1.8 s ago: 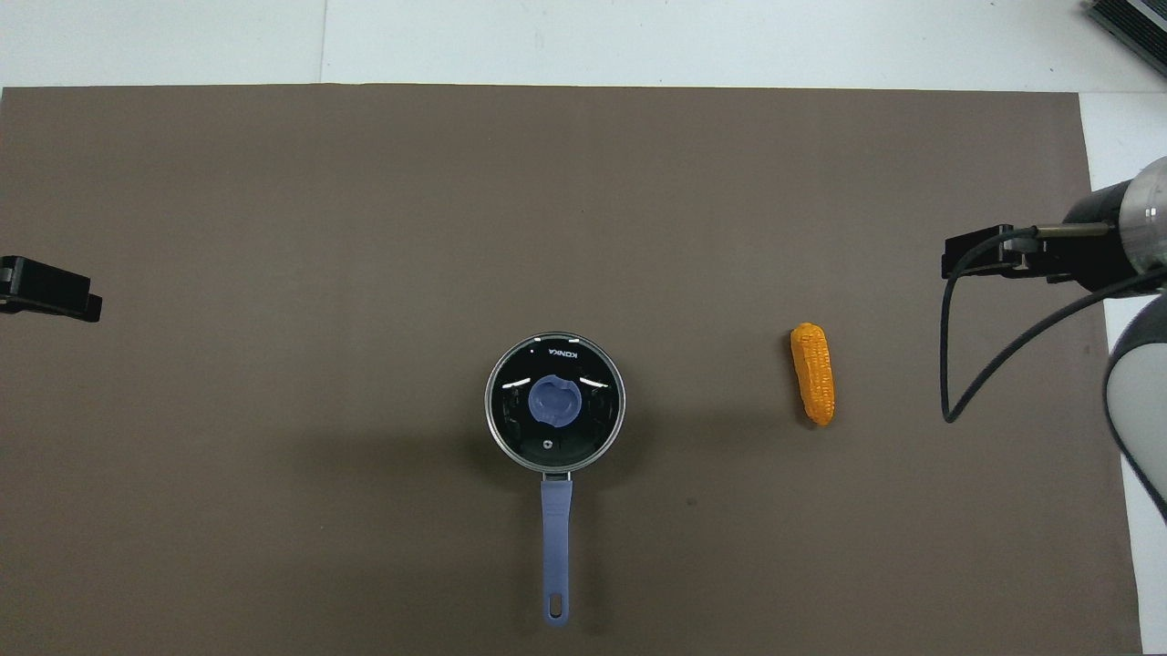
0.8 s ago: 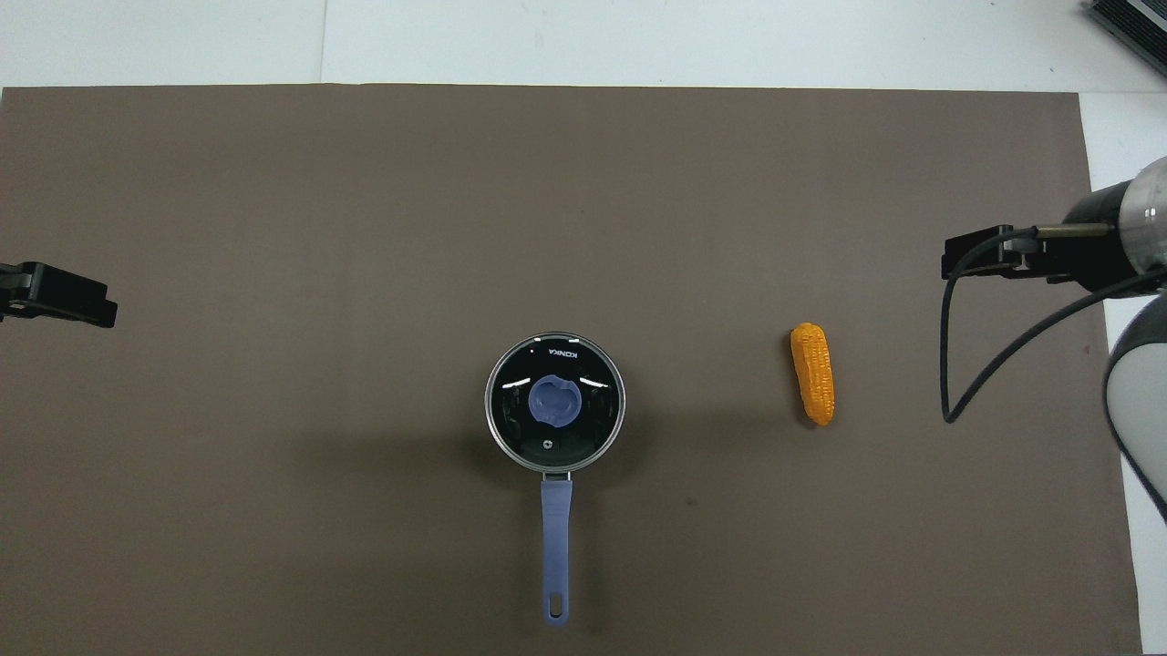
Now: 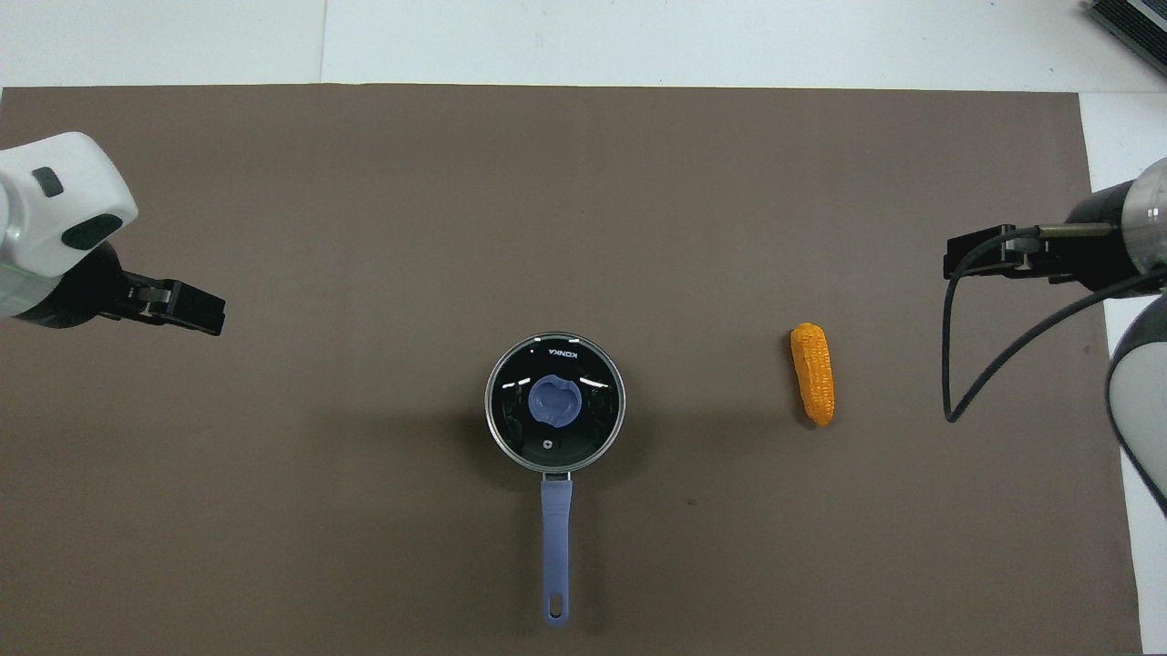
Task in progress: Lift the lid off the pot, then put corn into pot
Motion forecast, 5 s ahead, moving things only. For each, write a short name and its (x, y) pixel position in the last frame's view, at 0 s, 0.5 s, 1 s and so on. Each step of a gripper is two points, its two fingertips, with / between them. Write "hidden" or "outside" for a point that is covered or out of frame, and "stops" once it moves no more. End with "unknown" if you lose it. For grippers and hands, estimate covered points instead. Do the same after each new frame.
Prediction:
glass lid with blue knob: (554, 401) (554, 401) (554, 401) (554, 401) (554, 401) (554, 401) (554, 401) (546, 396) (503, 368) (469, 346) (405, 327)
robot's left gripper: (213, 320)/(119, 306) (311, 316)/(224, 304) (418, 331)/(337, 326) (531, 357)/(455, 358) (582, 376)/(509, 380) (584, 390)/(512, 393) (585, 393)/(515, 396) (568, 392)/(535, 394) (549, 369)/(516, 372) (454, 326)/(419, 327) (357, 300)/(322, 297)
robot's right gripper: (1051, 271)/(953, 266) (1054, 271)/(955, 266) (1054, 271)/(955, 266) (1054, 272)/(955, 267) (1054, 273)/(955, 268) (1042, 265)/(946, 260) (946, 296)/(868, 293) (879, 324)/(810, 324) (842, 346)/(779, 349) (818, 354)/(794, 357) (816, 339)/(792, 341)

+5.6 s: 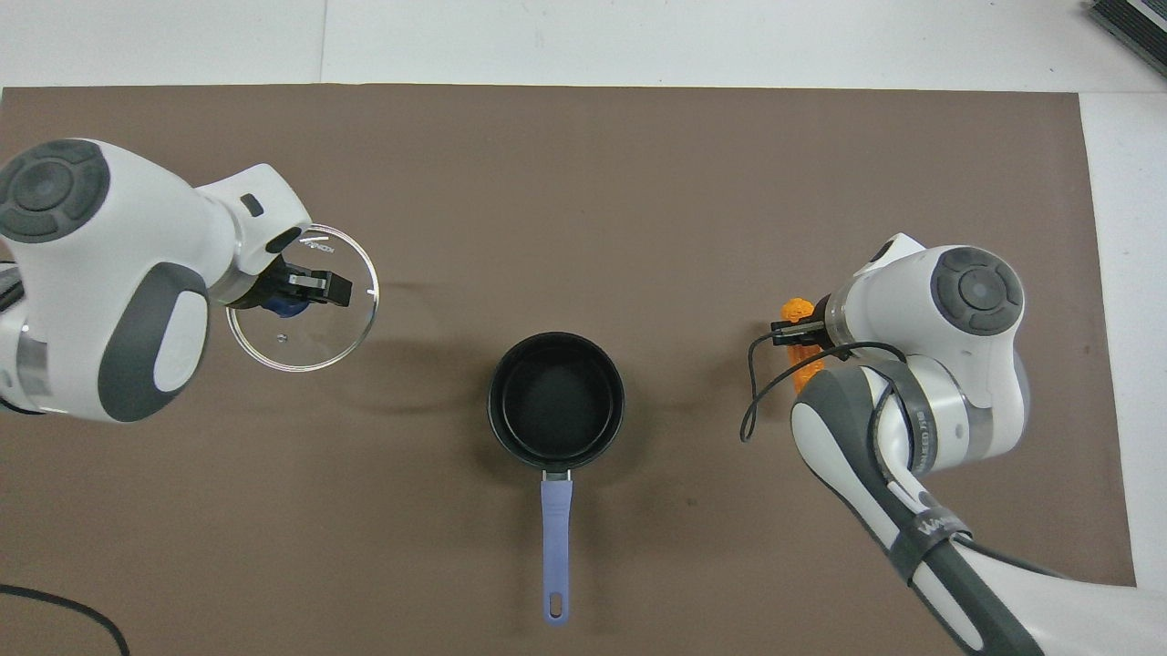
glass lid with blue knob: (303, 297) (159, 355) (157, 374) (186, 395) (193, 397) stops
yellow corn cob: (804, 352) (625, 374) (589, 396) (576, 412) (566, 409) stops
robot's left gripper: (193, 298)/(156, 292) (167, 348)/(132, 343) (176, 383)/(145, 378) (195, 388)/(165, 383) (200, 390)/(170, 386) (209, 382)/(143, 372) (230, 324)/(158, 324) (176, 279)/(90, 279) (119, 285)/(21, 285) (93, 302)/outside (87, 313)/outside
robot's right gripper: (748, 322)/(720, 321) (641, 355)/(614, 349) (597, 381)/(570, 376) (586, 395)/(554, 390) (595, 389)/(535, 378) (600, 374)/(531, 361) (719, 328)/(646, 307) (927, 290)/(847, 269) (1038, 281)/(942, 267) (1079, 271)/(977, 262) (1082, 275)/(980, 269)

